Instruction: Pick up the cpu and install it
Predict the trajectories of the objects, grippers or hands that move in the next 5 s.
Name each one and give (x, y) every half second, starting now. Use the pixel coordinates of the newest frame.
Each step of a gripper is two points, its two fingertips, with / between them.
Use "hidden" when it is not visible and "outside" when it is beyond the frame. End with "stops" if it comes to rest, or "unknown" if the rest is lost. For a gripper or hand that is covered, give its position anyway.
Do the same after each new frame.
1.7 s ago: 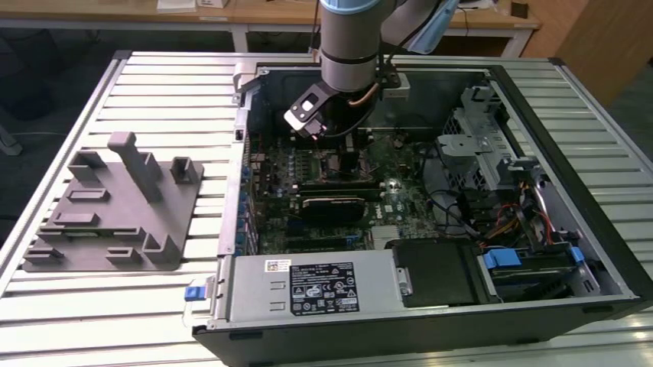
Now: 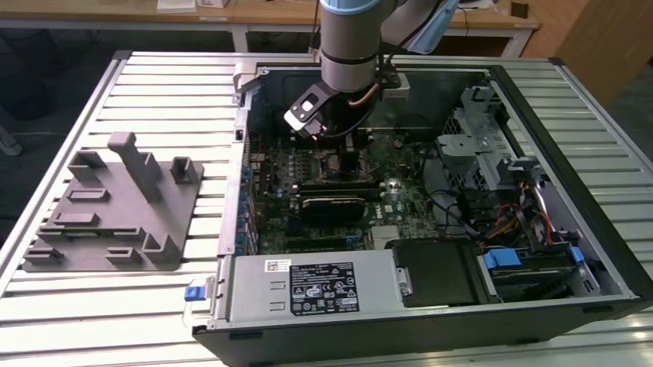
gripper: (344, 176)/(342, 156) (344, 175)/(342, 155) (345, 172)/(342, 152) (345, 172)/(342, 152) (344, 171)/(342, 154) (344, 167)/(343, 159) stops

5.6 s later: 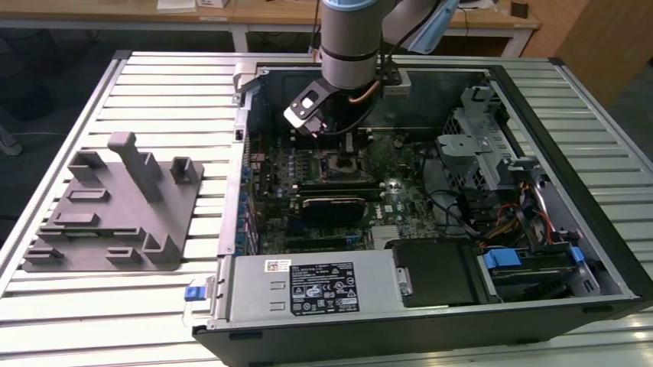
gripper: (343, 164)/(343, 164) (343, 165)/(343, 164) (343, 164)/(343, 164) (343, 162)/(343, 162) (344, 157)/(344, 157) (345, 151)/(345, 150) (346, 145)/(346, 145) stops

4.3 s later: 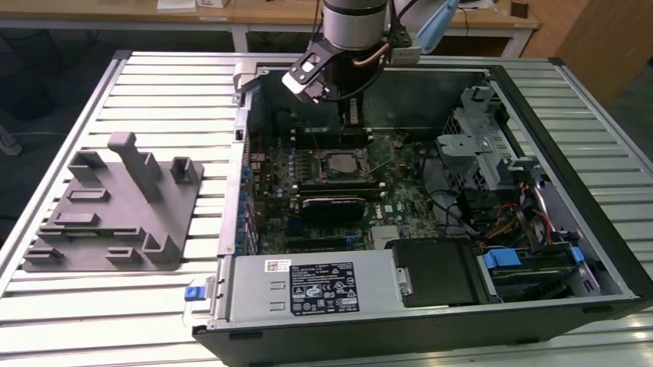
gripper: (347, 141)/(347, 141) (347, 141)/(347, 141) (350, 141)/(350, 141) (354, 141)/(354, 141) (358, 141)/(358, 141) (362, 141)/(362, 141) (367, 141)/(367, 141) (373, 141)/(373, 141) (377, 141)/(377, 140) (382, 140)/(382, 140) (387, 140)/(387, 140)

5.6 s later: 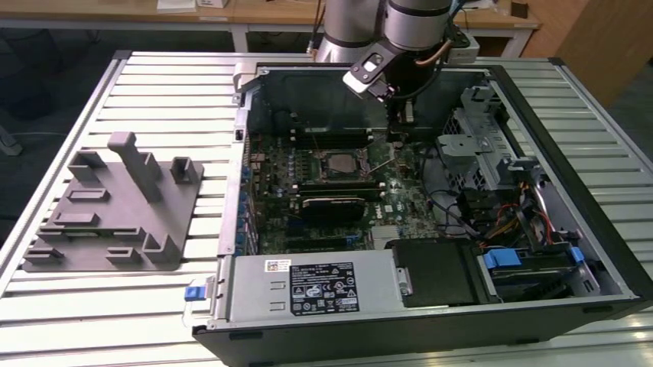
gripper: (392, 140)/(392, 140) (398, 140)/(398, 140) (402, 140)/(402, 140) (403, 141)/(403, 141) (402, 144)/(402, 144) (402, 146)/(402, 146) (402, 146)/(402, 146) (398, 146)/(398, 146) (391, 146)/(391, 146) (384, 146)/(384, 146) (378, 146)/(377, 146)

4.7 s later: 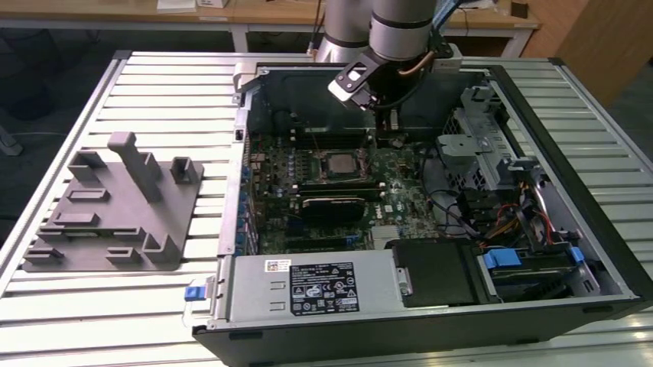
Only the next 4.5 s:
gripper: (381, 146)/(381, 146) (376, 146)/(376, 146) (372, 146)/(372, 146) (370, 146)/(370, 146) (369, 146)/(369, 146) (366, 147)/(365, 147) (362, 147)/(362, 147) (362, 148)/(362, 147) (361, 150)/(361, 150) (357, 153)/(357, 152)

